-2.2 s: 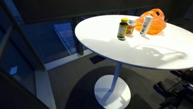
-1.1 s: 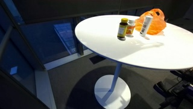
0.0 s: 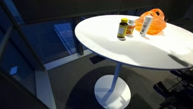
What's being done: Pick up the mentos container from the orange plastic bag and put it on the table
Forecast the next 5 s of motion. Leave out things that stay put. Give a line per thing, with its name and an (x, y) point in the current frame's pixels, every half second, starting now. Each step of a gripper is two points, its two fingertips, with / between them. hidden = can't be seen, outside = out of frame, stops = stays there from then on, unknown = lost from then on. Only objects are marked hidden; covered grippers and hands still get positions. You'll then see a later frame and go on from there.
gripper: outside outside outside outside outside (175, 1)/(162, 4) (172, 8)/(160, 12) (167, 10)/(156, 15) (160, 11)/(149, 16) (156, 14)/(146, 18) (155, 18)/(145, 23)

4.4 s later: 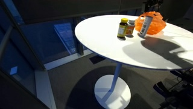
gripper: (156, 13)/(146, 18) (155, 17)/(145, 22) (154, 20)/(144, 25) (154, 20)/(144, 25) (152, 20)/(143, 24) (151, 20)/(142, 23) (149, 19)/(140, 22) (147, 20)/(139, 23) (146, 23)/(140, 25) (146, 20)/(140, 22) (150, 13)/(143, 15)

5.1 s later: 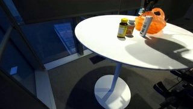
light blue mentos container: (145, 13) (143, 5) (139, 2) (137, 4) (133, 7) (132, 7) (133, 7) (133, 13) (133, 18) (134, 25) (134, 35)
gripper: (150, 12)/(144, 14) (147, 3)/(141, 5) (143, 0)/(137, 1) (142, 3)/(136, 4) (135, 7)/(129, 8) (136, 5)/(131, 6) (136, 6)/(133, 7) (135, 12)/(134, 13) (134, 16)/(134, 18) (135, 24)/(136, 26) (136, 31)/(136, 34)

